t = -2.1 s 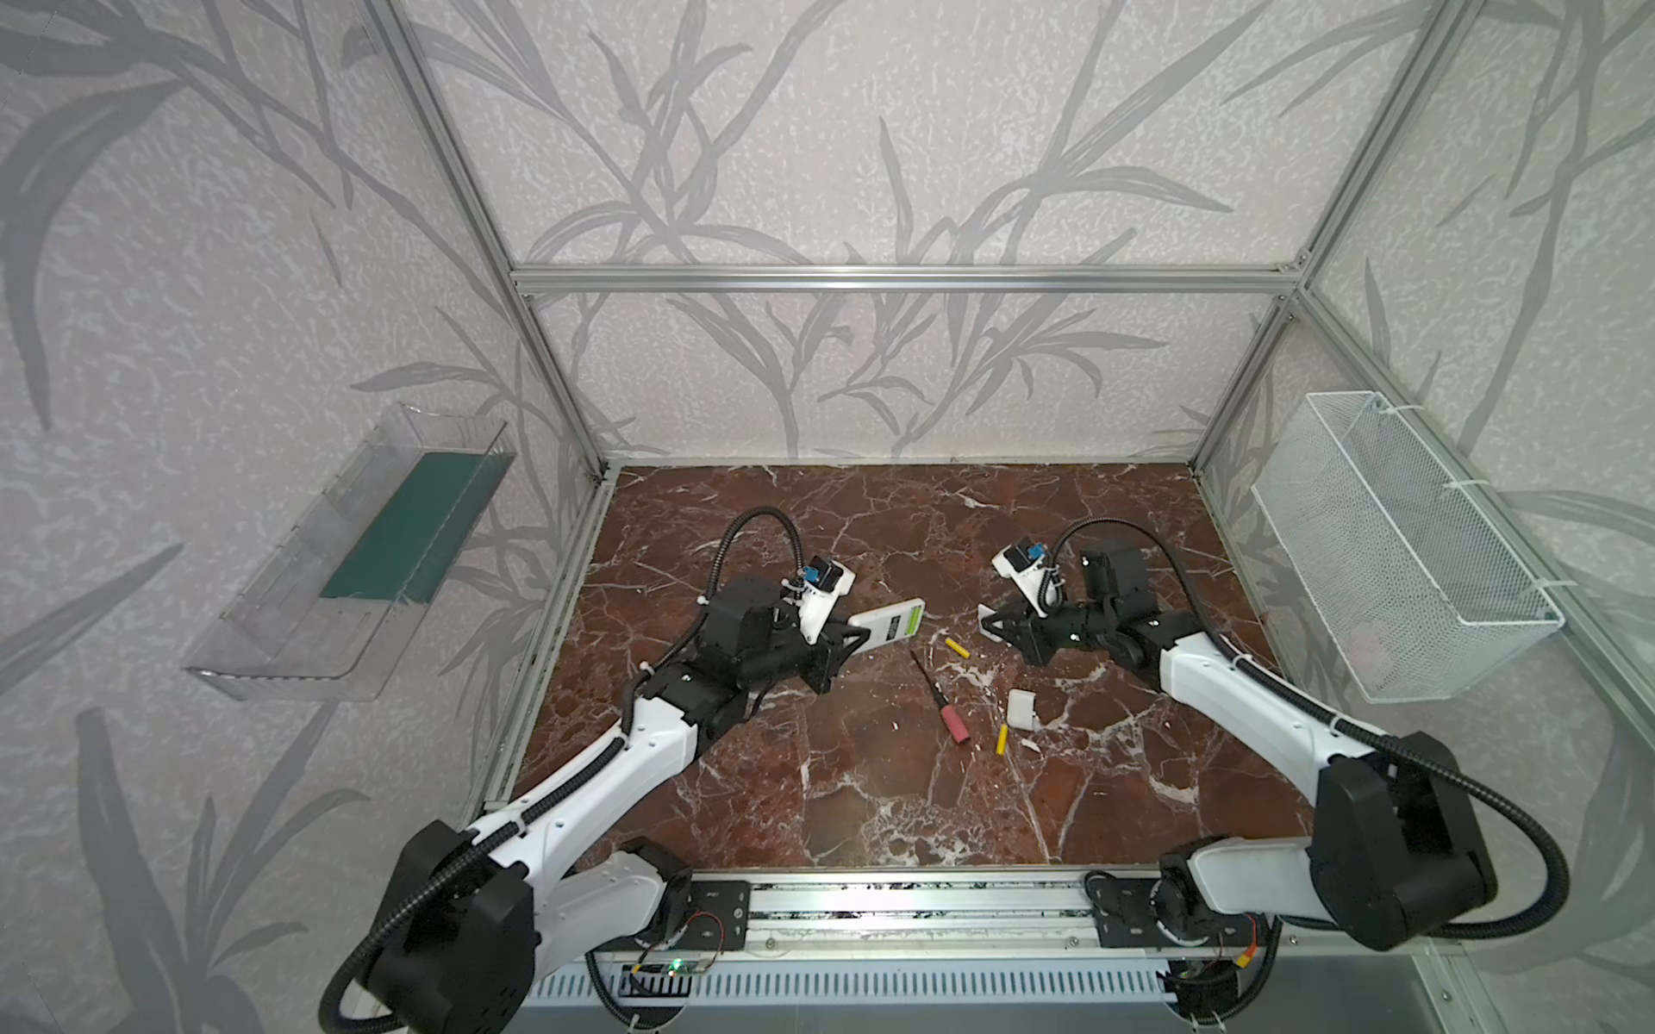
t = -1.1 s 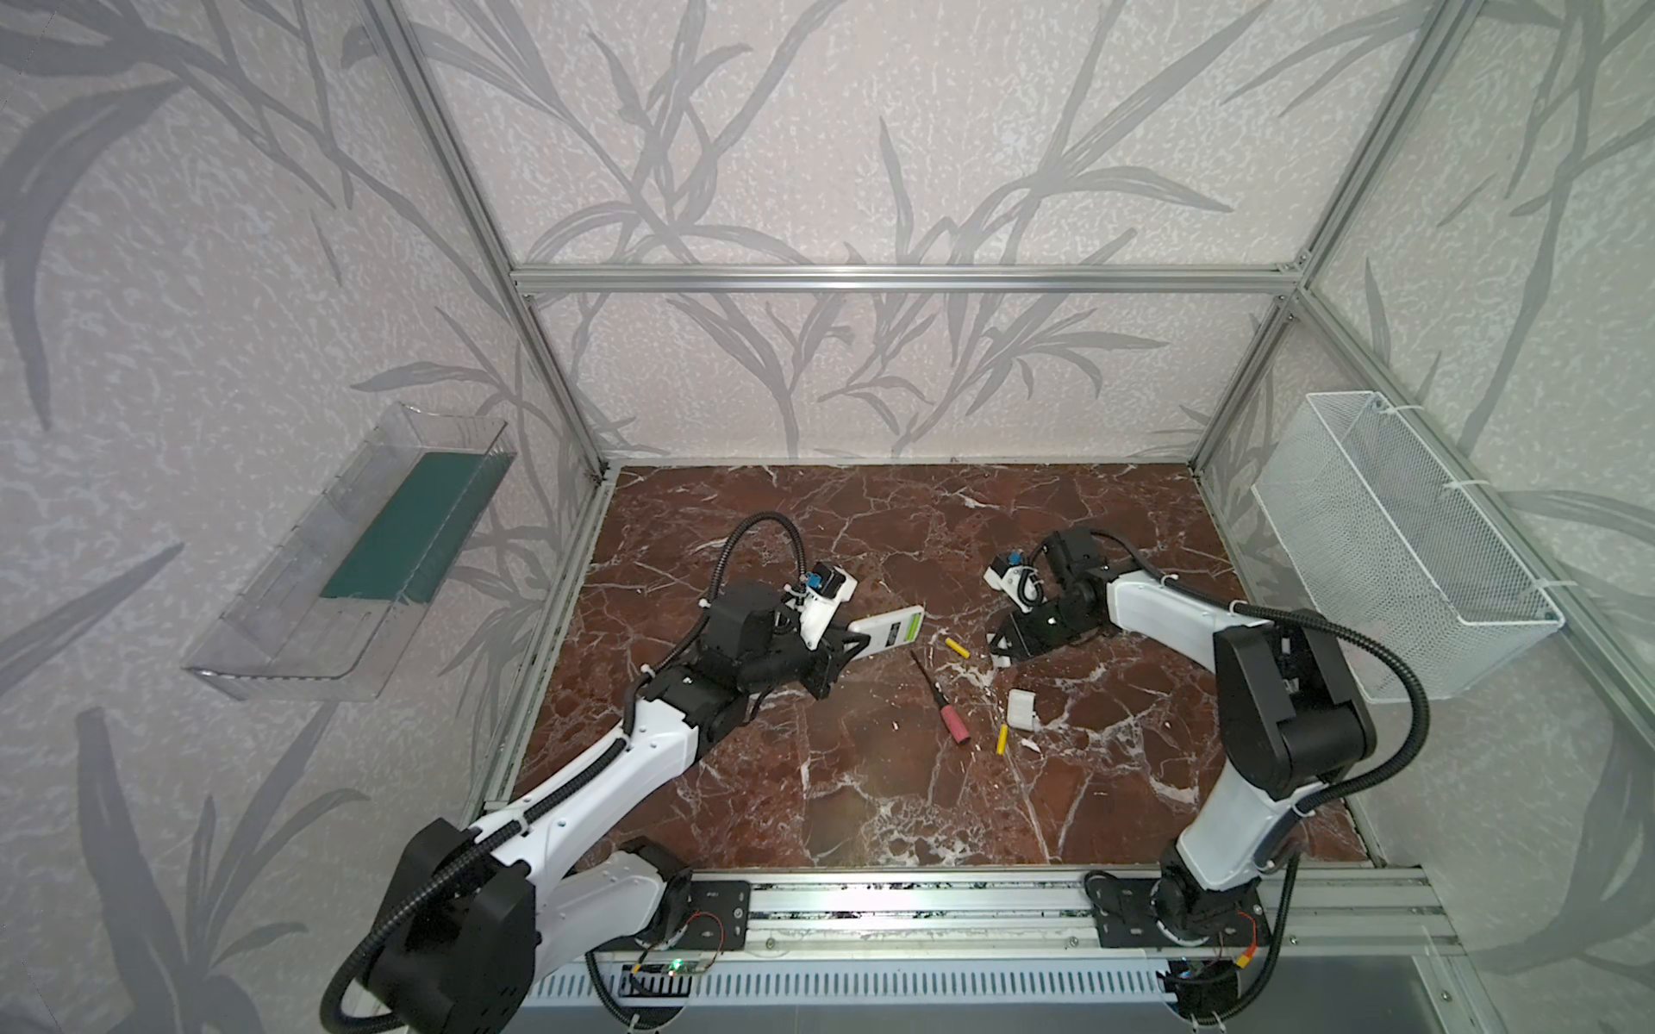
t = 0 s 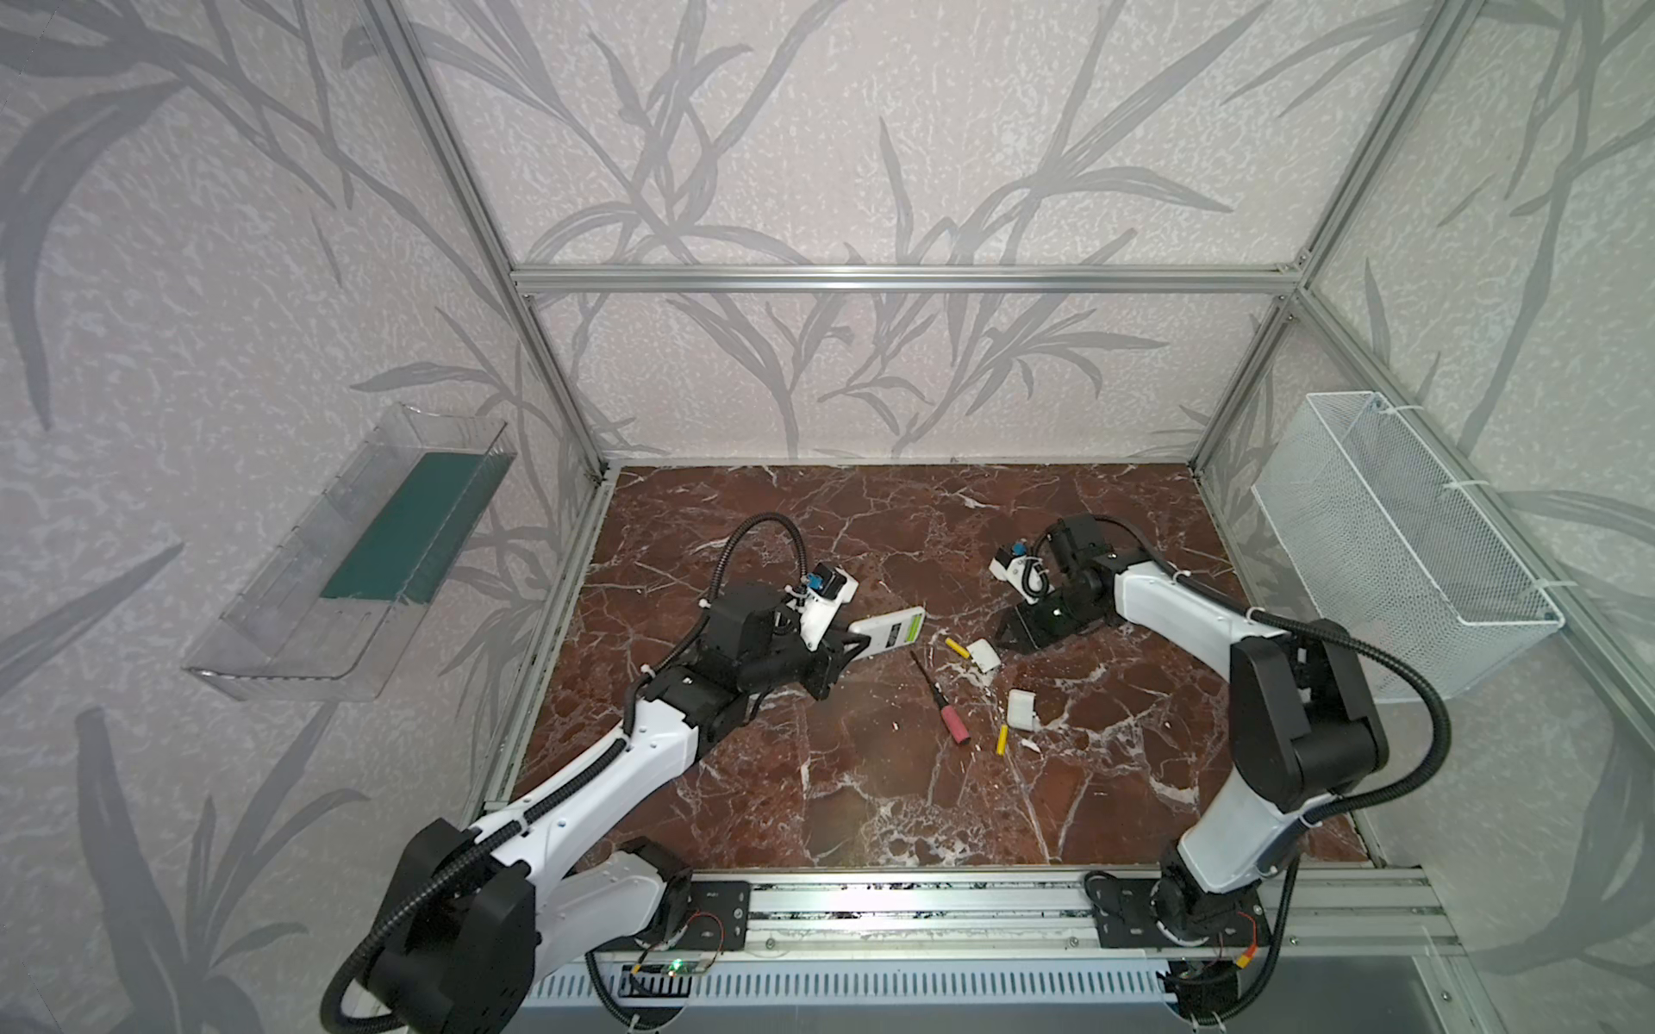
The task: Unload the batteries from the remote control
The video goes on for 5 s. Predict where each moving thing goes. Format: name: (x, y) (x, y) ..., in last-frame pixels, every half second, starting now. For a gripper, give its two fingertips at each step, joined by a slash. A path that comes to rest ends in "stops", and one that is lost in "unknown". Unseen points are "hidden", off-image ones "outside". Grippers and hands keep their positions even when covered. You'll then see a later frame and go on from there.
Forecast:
white remote control with green batteries: (884, 631) (885, 644) (893, 646) (895, 646) (897, 644) (901, 660) (898, 680) (881, 696) (878, 715) (884, 732) (884, 732)
robot's left gripper: (861, 633)/(868, 640) (862, 644)/(869, 650) (868, 646)/(874, 652) (870, 641)/(876, 647) (872, 641)/(878, 647) (854, 626)/(886, 654) (775, 582)/(839, 604) (726, 581)/(797, 596) (724, 582)/(795, 599) (731, 585)/(801, 605) (736, 587)/(805, 607)
robot's right gripper: (993, 643)/(1010, 635) (961, 675)/(980, 630) (911, 690)/(921, 627) (886, 679)/(896, 622) (887, 656)/(897, 620) (894, 669)/(900, 633) (888, 700)/(888, 658) (878, 726)/(878, 686) (868, 741)/(868, 705) (880, 754)/(880, 719) (880, 755)/(880, 718)

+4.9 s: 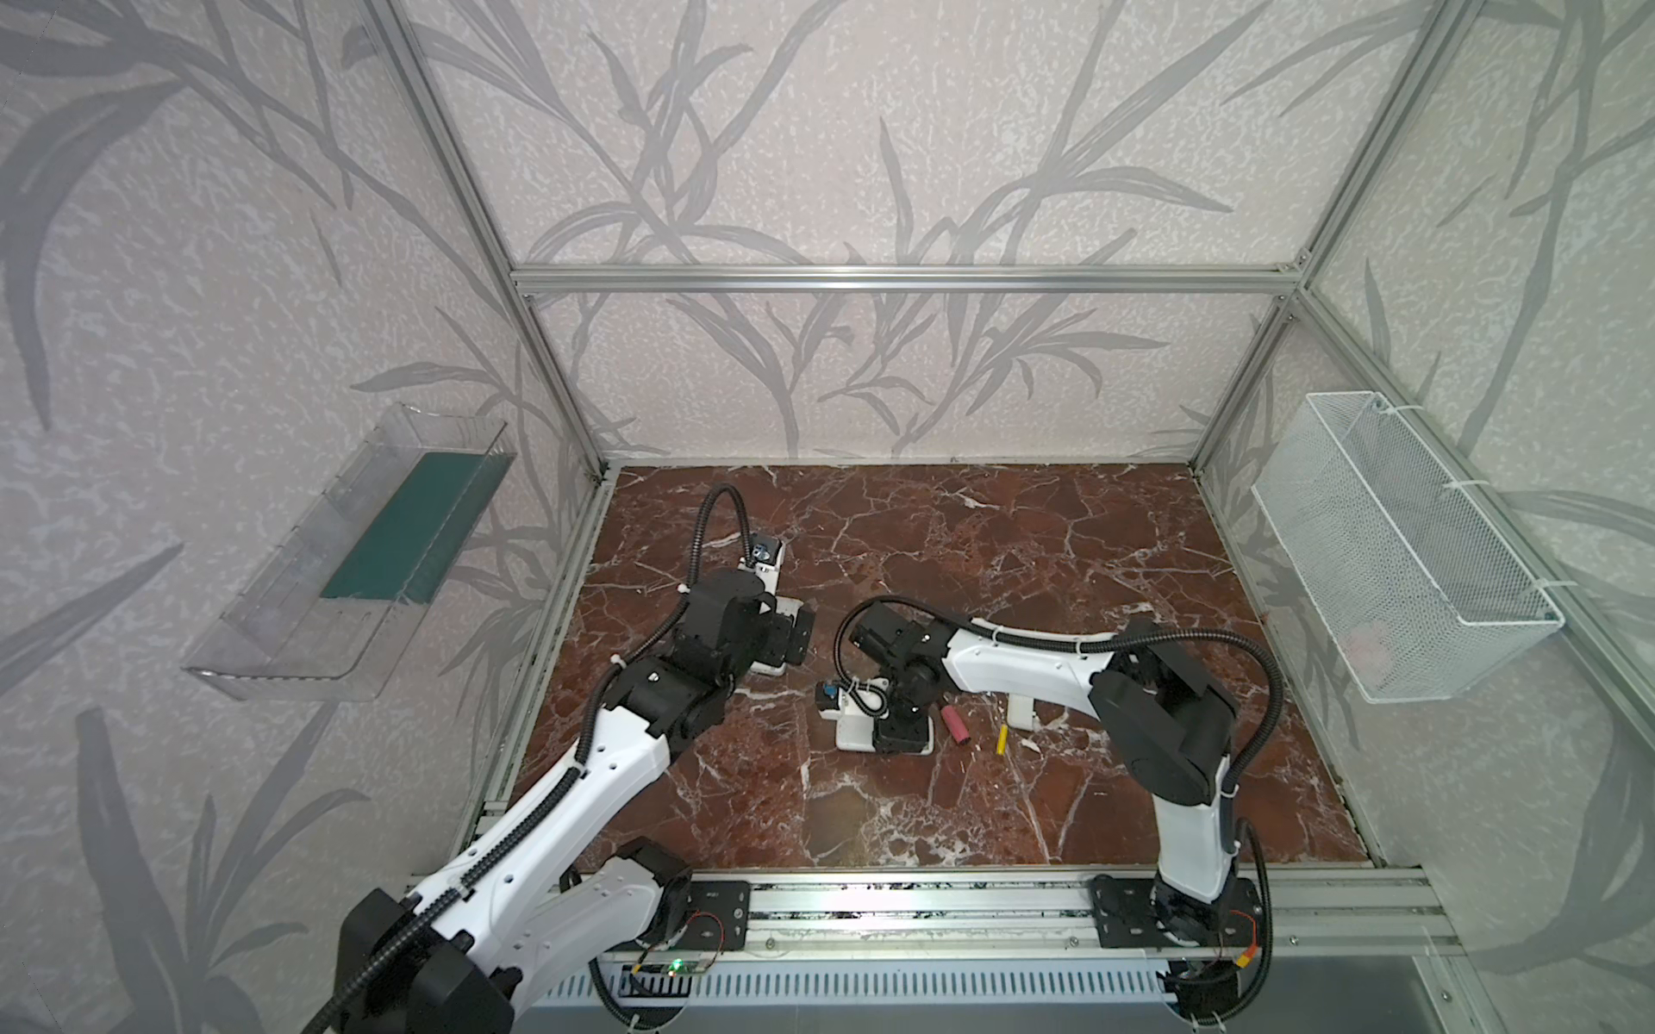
robot's left gripper: (735, 587)/(804, 607) (740, 590)/(808, 611) (742, 591)/(810, 613) (753, 602)/(818, 625) (794, 638)/(855, 670) (794, 646)/(857, 670) (798, 642)/(861, 665) (812, 638)/(870, 670) (845, 633)/(884, 693) (891, 652)/(896, 719) (921, 686)/(918, 735)
robot's right gripper: (880, 755)/(880, 718) (880, 757)/(879, 713) (891, 744)/(896, 695) (916, 748)/(934, 707) (933, 727)/(955, 703) (949, 737)/(967, 722) (948, 736)/(964, 723) (951, 732)/(962, 724) (961, 722)/(971, 712) (960, 736)/(969, 725) (959, 746)/(966, 734)

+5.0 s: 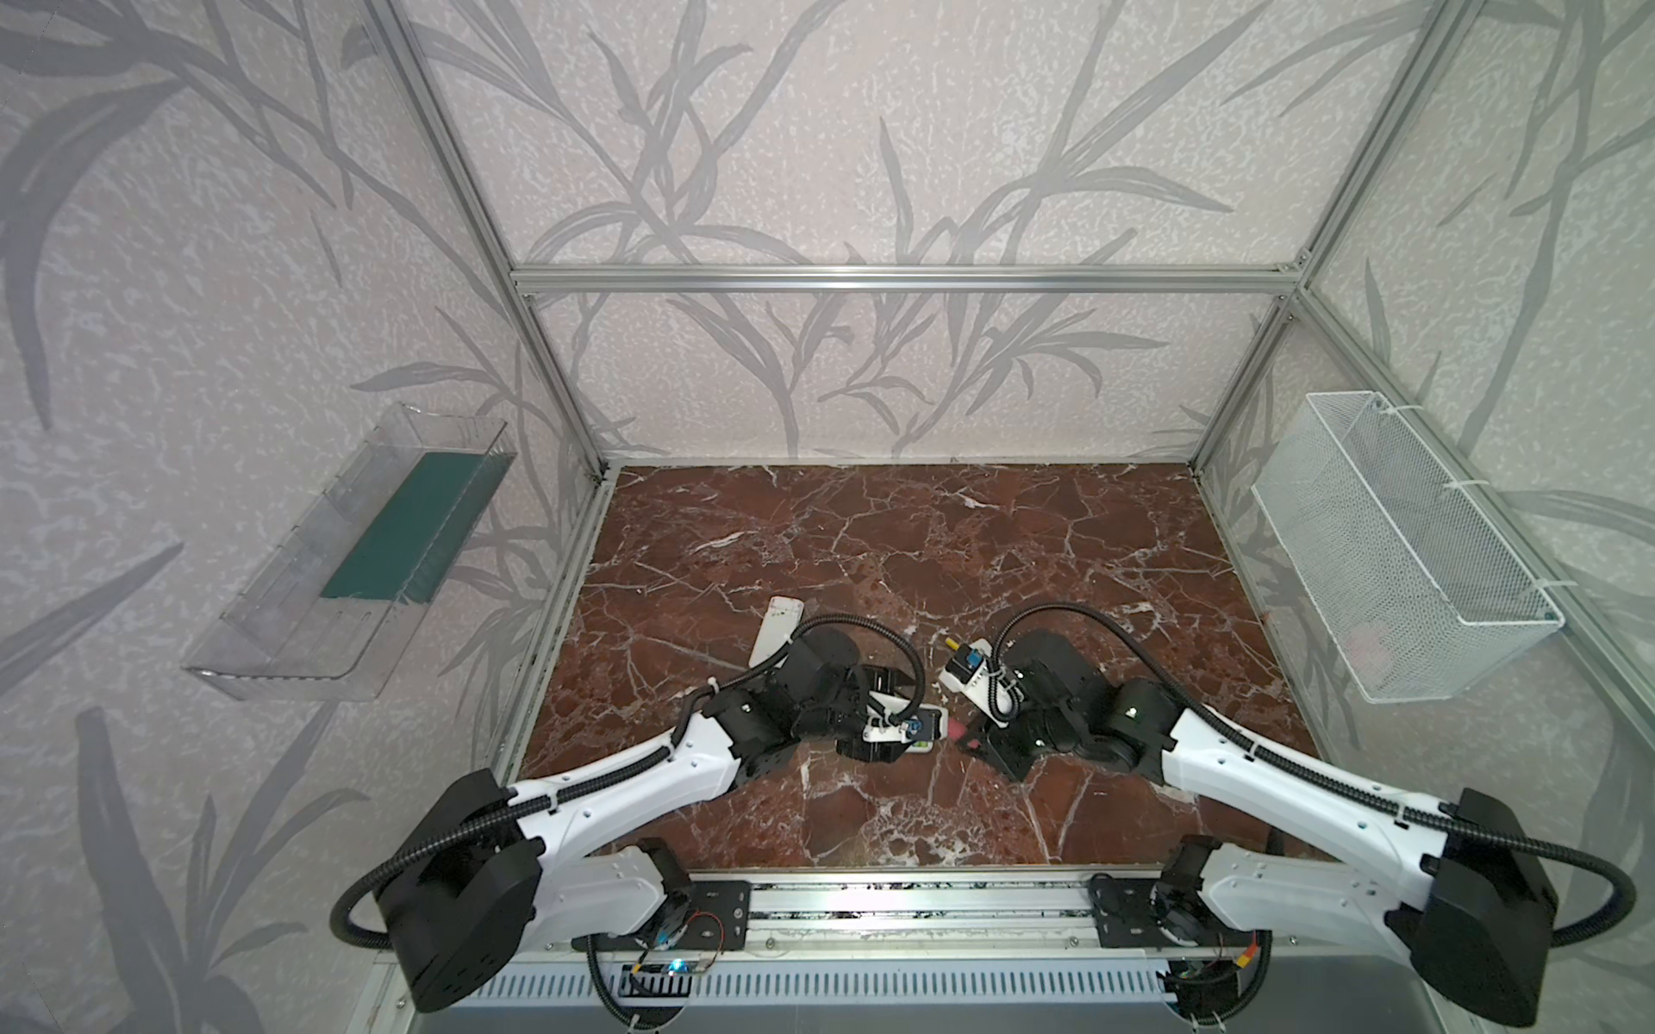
red-handled screwdriver: (941, 713) (941, 715) (941, 716) (941, 716) (941, 716) (939, 718) (932, 717) (920, 709) stops
robot's left gripper: (921, 686)/(918, 735) (921, 686)/(918, 733) (920, 689)/(917, 733) (920, 692)/(918, 722) (917, 701)/(915, 714) (911, 710)/(910, 716) (908, 710)/(907, 714) stops
robot's right gripper: (959, 746)/(966, 734) (957, 746)/(964, 734) (957, 743)/(964, 731) (956, 745)/(963, 733) (953, 744)/(960, 732) (951, 743)/(957, 730) (951, 742)/(963, 709) (955, 737)/(962, 694) (947, 732)/(949, 689) (940, 735)/(940, 695) (931, 724)/(931, 700)

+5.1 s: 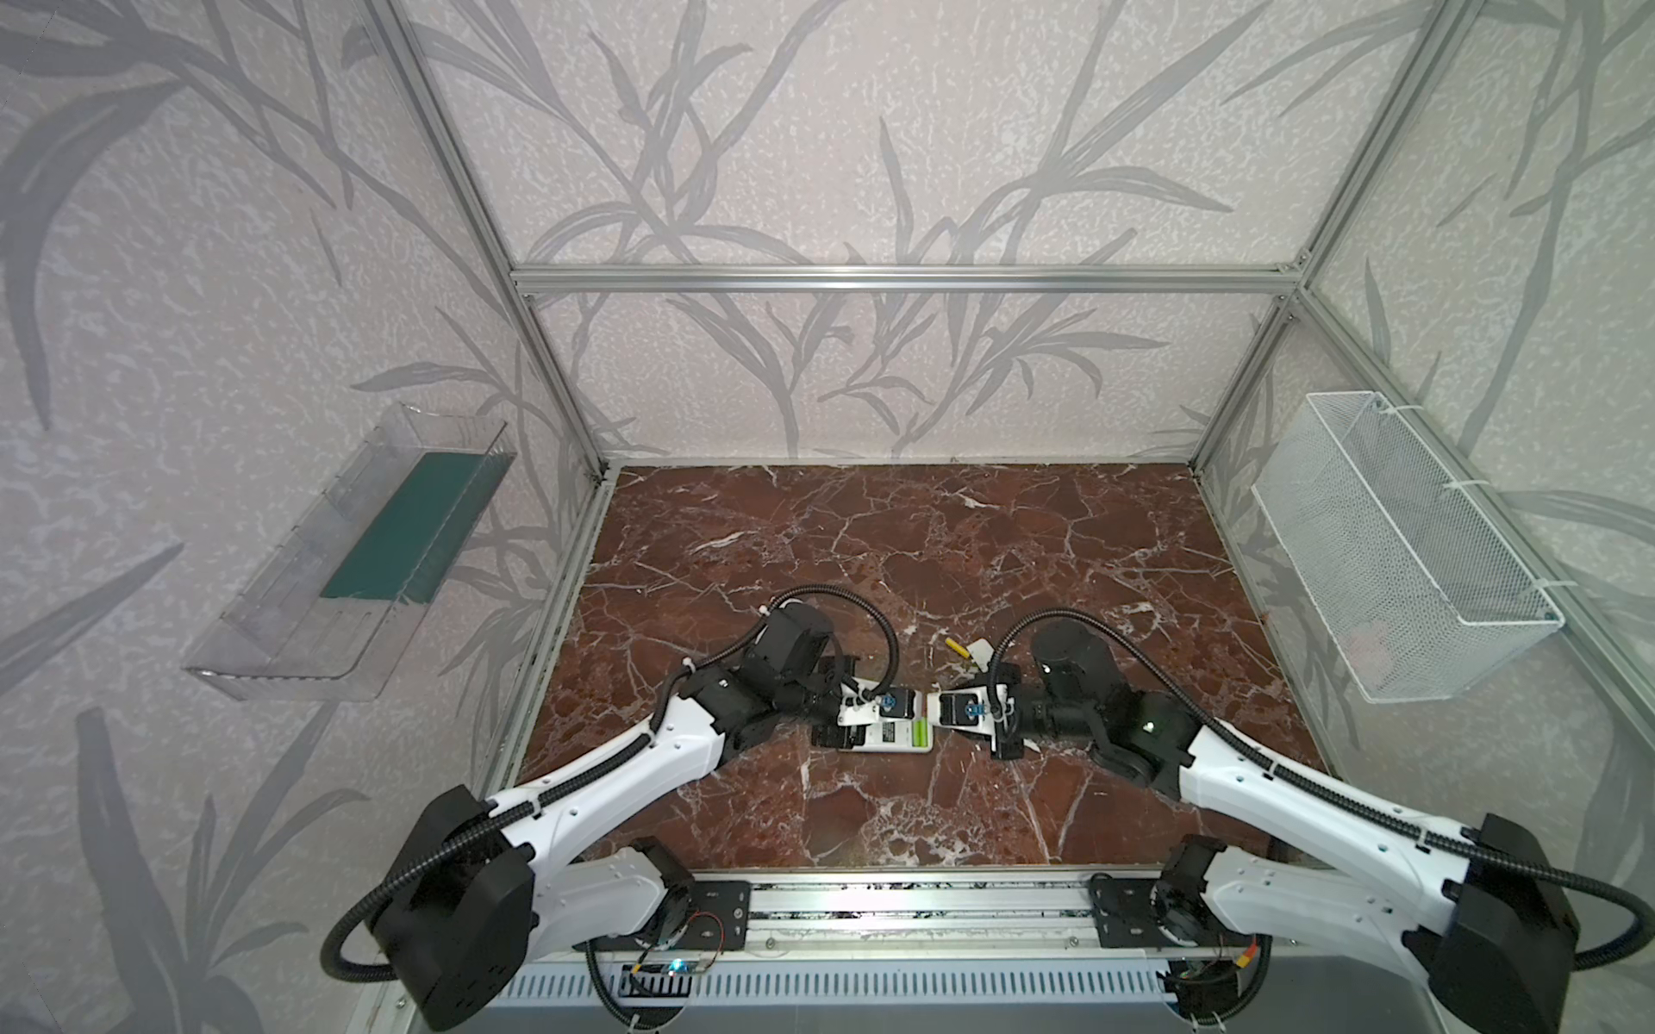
red-handled screwdriver: (908, 706) (912, 702) (916, 699) (921, 689) (926, 675) (941, 664) (949, 657) stops
robot's left gripper: (897, 706)/(896, 711) (891, 677)/(893, 707) (837, 601)/(874, 668) (867, 639)/(884, 710) (824, 633)/(876, 677) (800, 684)/(860, 715) (815, 706)/(863, 754) (806, 705)/(848, 758) (805, 668)/(848, 717) (841, 626)/(886, 669) (831, 622)/(890, 647)
robot's right gripper: (930, 719)/(930, 701) (933, 712)/(933, 694) (948, 714)/(949, 697) (950, 710)/(951, 692) (956, 693)/(959, 676) (967, 684)/(972, 668) (975, 679)/(981, 663) (976, 678)/(982, 662) (980, 686)/(986, 670) stops

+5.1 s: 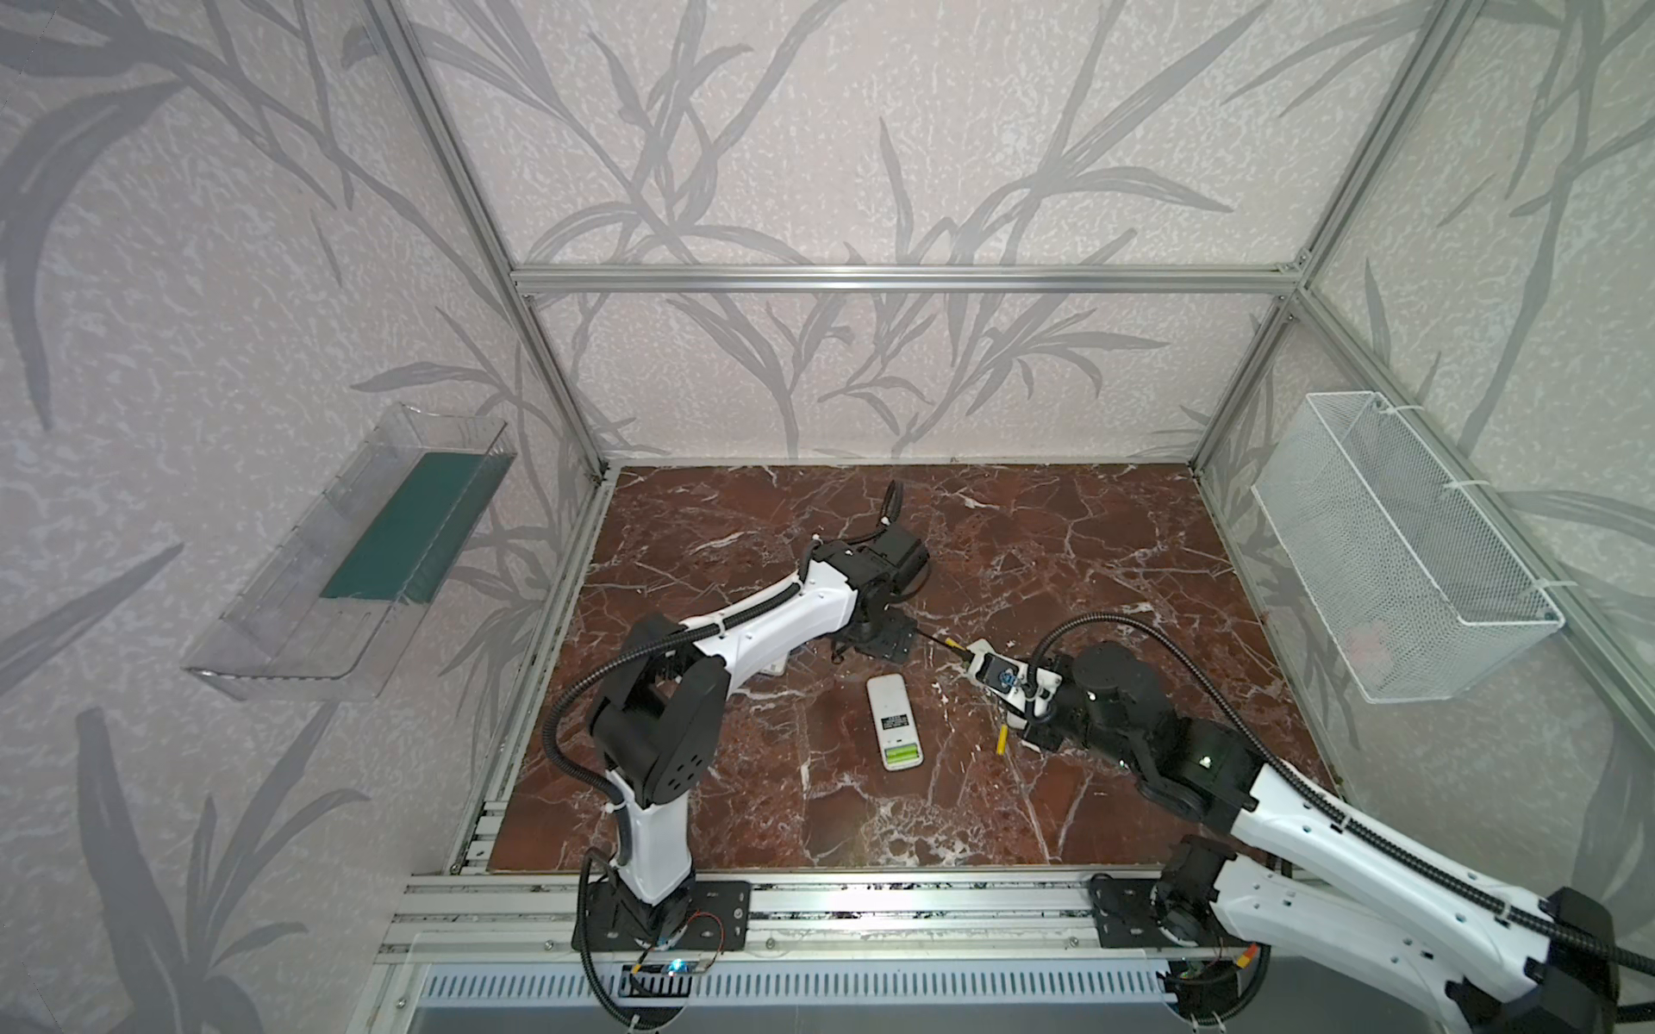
white remote control with green batteries: (895, 721) (895, 721) (895, 721) (896, 721) (895, 717) (884, 702) stops
red-handled screwdriver: (959, 651) (968, 653) (977, 654) (979, 655) (984, 656) (984, 663) (969, 691) (946, 722) (932, 736) (917, 741) hidden
robot's left gripper: (832, 631)/(894, 650) (834, 693)/(898, 701) (857, 699)/(913, 704) (876, 695)/(926, 701) (886, 687)/(918, 696) (876, 664)/(905, 678) stops
robot's right gripper: (992, 677)/(999, 661) (1007, 680)/(1014, 664) (1007, 679)/(1015, 664) (1008, 679)/(1015, 663) (1010, 677)/(1018, 662) (1019, 677)/(1027, 662) (996, 730)/(999, 712) (966, 736)/(967, 717) (957, 752)/(955, 733) (938, 744)/(936, 725) (931, 742)/(928, 725)

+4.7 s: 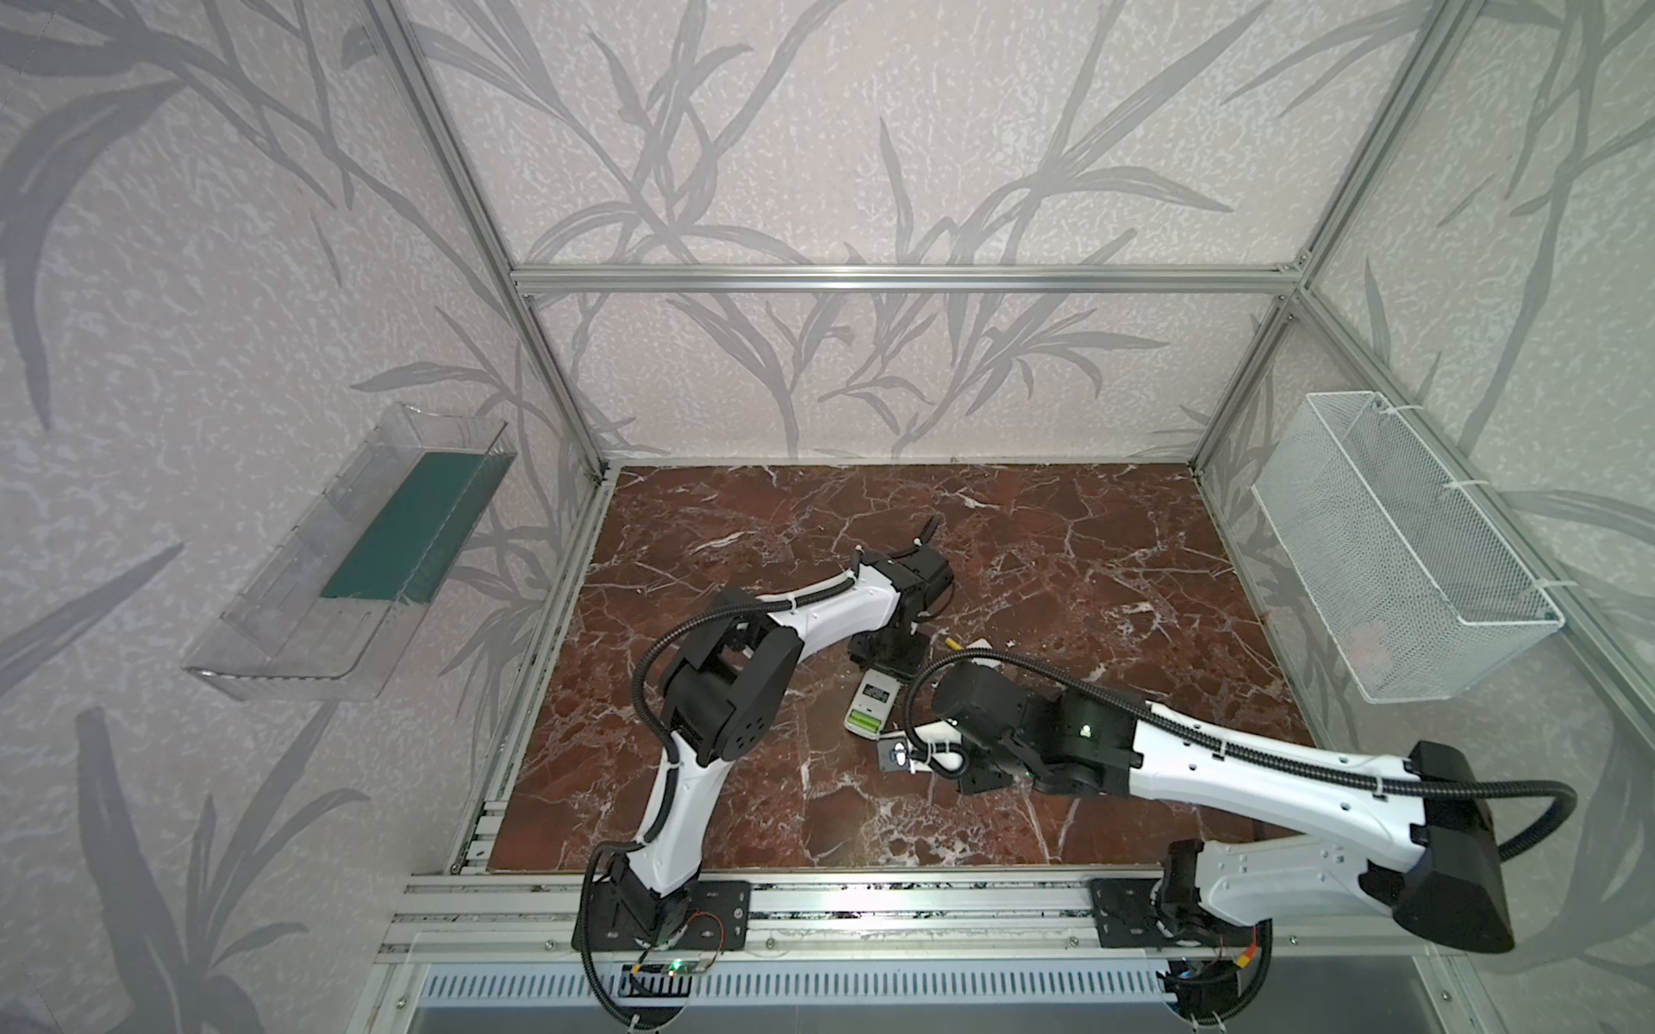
robot's right gripper: (935, 744)/(933, 726) (927, 738)/(924, 720) (928, 731)/(925, 714) (926, 726)/(922, 709) (921, 724)/(916, 707) (918, 722)/(913, 705) (934, 733)/(933, 716) (949, 747)/(951, 730) (952, 758)/(958, 742) stops

